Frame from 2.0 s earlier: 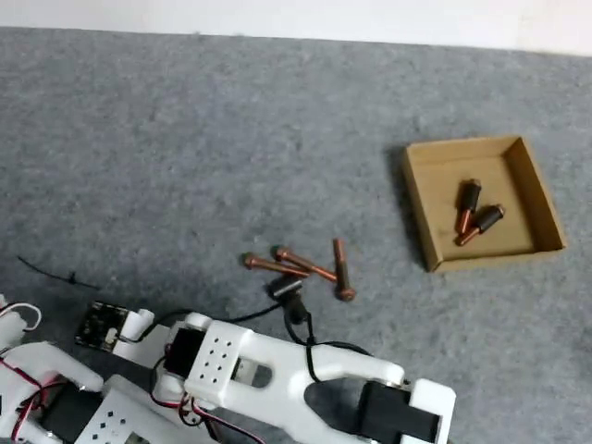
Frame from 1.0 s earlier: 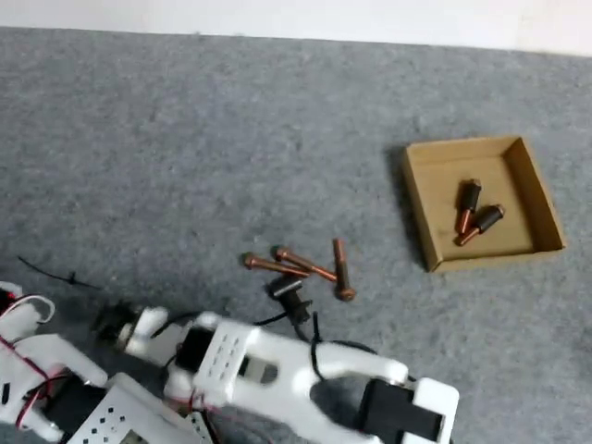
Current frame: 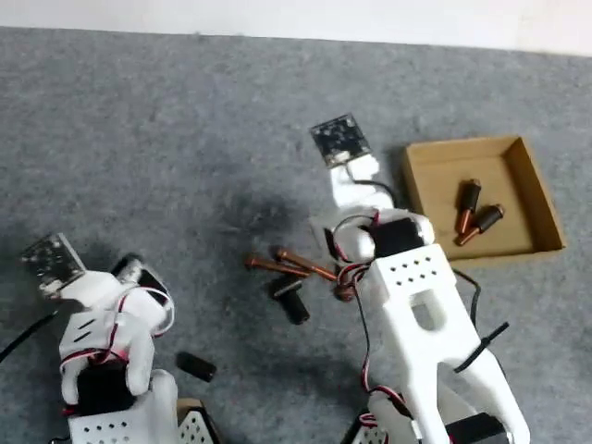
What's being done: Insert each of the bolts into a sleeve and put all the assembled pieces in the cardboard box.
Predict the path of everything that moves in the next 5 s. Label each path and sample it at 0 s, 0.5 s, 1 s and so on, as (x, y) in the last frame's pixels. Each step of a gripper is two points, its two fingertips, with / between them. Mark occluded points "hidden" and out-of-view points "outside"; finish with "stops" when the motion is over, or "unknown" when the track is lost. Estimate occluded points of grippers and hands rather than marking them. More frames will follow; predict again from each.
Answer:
left gripper: (129, 256)/(139, 256) (169, 298)/(184, 293) (179, 349)/(203, 334) (183, 370)/(216, 356) (186, 376)/(231, 368) (183, 377)/(251, 368) (183, 377)/(283, 366) (174, 364)/(306, 331) (155, 335)/(251, 271) (138, 336)/(213, 262) (113, 316)/(154, 284)
right gripper: (331, 248)/(361, 231) (335, 253)/(364, 237) (335, 262)/(364, 246) (335, 269)/(364, 253) (335, 272)/(364, 256) stops

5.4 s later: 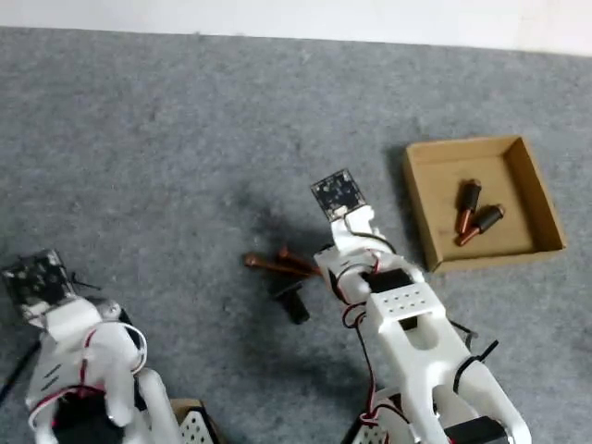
left gripper: (92, 300)/(107, 301) (112, 306)/(126, 304) (122, 310)/(136, 307) (123, 311)/(137, 308) (123, 311)/(137, 308) (102, 307)/(116, 304) (50, 297)/(65, 294) (67, 274)/(82, 270) (92, 261)/(106, 257) stops
right gripper: (333, 277)/(363, 262) (338, 281)/(367, 266) (340, 283)/(369, 268) (340, 283)/(369, 268) (340, 283)/(369, 268) (341, 283)/(370, 268) (344, 282)/(373, 268) (333, 293)/(361, 277) (297, 312)/(324, 293) (249, 331)/(278, 312) (229, 340)/(257, 322)

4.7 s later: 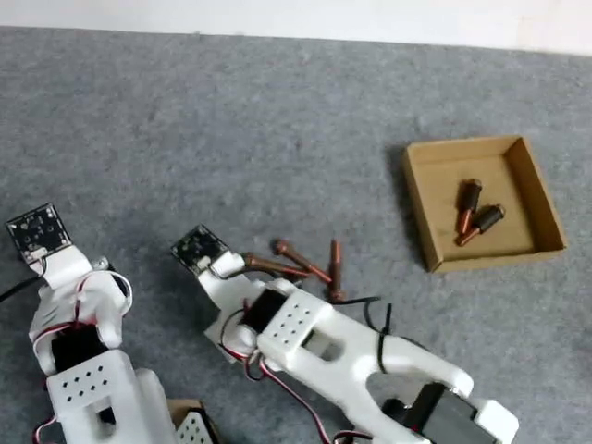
black sleeve: hidden hidden hidden hidden hidden hidden hidden (353, 243) (362, 231) (378, 218) (387, 222)
left gripper: (91, 263)/(104, 259) (91, 263)/(104, 259) (91, 263)/(104, 259) (92, 263)/(105, 259) (92, 263)/(105, 259) (92, 263)/(105, 259) (92, 263)/(105, 259) (92, 263)/(105, 259) (92, 263)/(105, 259) (96, 260)/(109, 257) (137, 247)/(158, 243)
right gripper: (229, 339)/(259, 319) (228, 340)/(256, 324) (228, 342)/(253, 328) (227, 344)/(250, 333) (229, 342)/(251, 330) (231, 339)/(252, 328) (272, 304)/(293, 295) (324, 261)/(344, 255) (352, 232)/(373, 227) (368, 218)/(388, 215) (376, 220)/(397, 218)

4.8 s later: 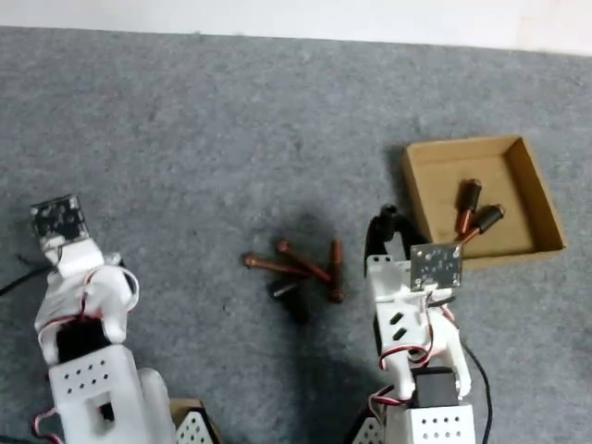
black sleeve: (388, 220) (387, 225) (387, 225) (387, 225) (387, 225) (387, 225) (382, 226) (369, 229) (352, 238) (332, 250) (312, 263)
copper bolt: (302, 261) (302, 261) (302, 261) (302, 261) (302, 261) (302, 260) (295, 251) (278, 232) (274, 225) (278, 226) (282, 228)
copper bolt: (275, 266) (275, 266) (275, 266) (275, 266) (275, 266) (273, 266) (267, 266) (261, 264) stops
left gripper: (102, 257)/(117, 254) (190, 231)/(220, 227) (252, 250)/(287, 242) (264, 254)/(296, 245) (277, 254)/(301, 245) (288, 252)/(305, 246) (283, 240)/(300, 236) (261, 213)/(280, 210) (254, 202)/(274, 200) (256, 202)/(277, 201) (258, 202)/(280, 203)
right gripper: (376, 219)/(398, 217) (376, 222)/(397, 220) (376, 222)/(397, 220) (376, 222)/(397, 220) (376, 222)/(397, 220) (376, 222)/(397, 220) (370, 224)/(391, 221) (358, 228)/(378, 222) (340, 237)/(360, 229) (319, 249)/(338, 239) (299, 261)/(316, 249)

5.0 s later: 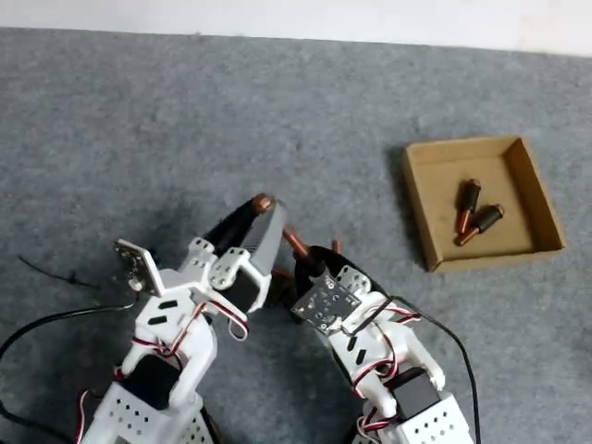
black sleeve: (312, 263) (310, 260) (305, 257) (301, 256) (301, 256) (300, 256) (299, 257) (301, 257) (312, 250) (323, 242) (353, 231)
copper bolt: (282, 228) (279, 225) (275, 223) (265, 220) (267, 221) (270, 223) (277, 227) (288, 236) (305, 238) (322, 241) (354, 231)
left gripper: (258, 202)/(280, 203) (253, 199)/(276, 200) (250, 198)/(272, 199) (241, 203)/(264, 198) (243, 203)/(266, 199) (246, 205)/(270, 200) (253, 208)/(276, 205) (255, 216)/(277, 211) (233, 203)/(254, 197) (210, 190)/(230, 182) (211, 189)/(221, 187)
right gripper: (299, 261)/(316, 249) (298, 259)/(314, 246) (293, 256)/(311, 243) (289, 256)/(307, 244) (289, 256)/(307, 244) (288, 256)/(307, 244) (287, 258)/(306, 244) (289, 257)/(307, 243) (300, 249)/(318, 235) (310, 241)/(330, 228) (340, 226)/(362, 216)

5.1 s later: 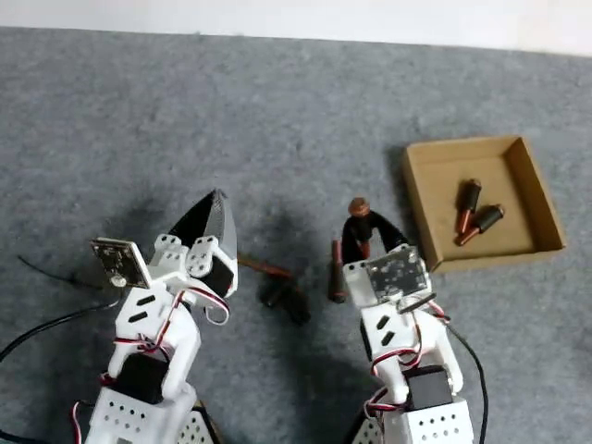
black sleeve: (362, 228) (392, 226) (426, 228) (444, 222) (465, 211) (487, 188) hidden hidden (514, 245) stops
copper bolt: (362, 228) (392, 224) (426, 226) (443, 223) (464, 214) (487, 192) hidden hidden (507, 248) stops
assembled bolt and sleeve: (481, 225) (481, 225) (481, 225) (481, 225) (481, 225) hidden hidden hidden (469, 238) stops
left gripper: (215, 191)/(221, 191) (191, 198)/(198, 199) (180, 202)/(186, 203) (180, 202)/(186, 203) (180, 203)/(186, 203) (180, 203)/(186, 203) (177, 203)/(183, 204) (168, 203)/(174, 204) (151, 203)/(157, 203) stops
right gripper: (349, 222)/(371, 214) (380, 219)/(403, 215) (413, 219)/(438, 217) (431, 216)/(455, 215) (452, 207)/(476, 208) (477, 203)/(500, 206) (466, 210)/(503, 220) (414, 209)/(461, 216) (293, 260)/(327, 237) (274, 304)/(301, 280) (269, 313)/(294, 289)

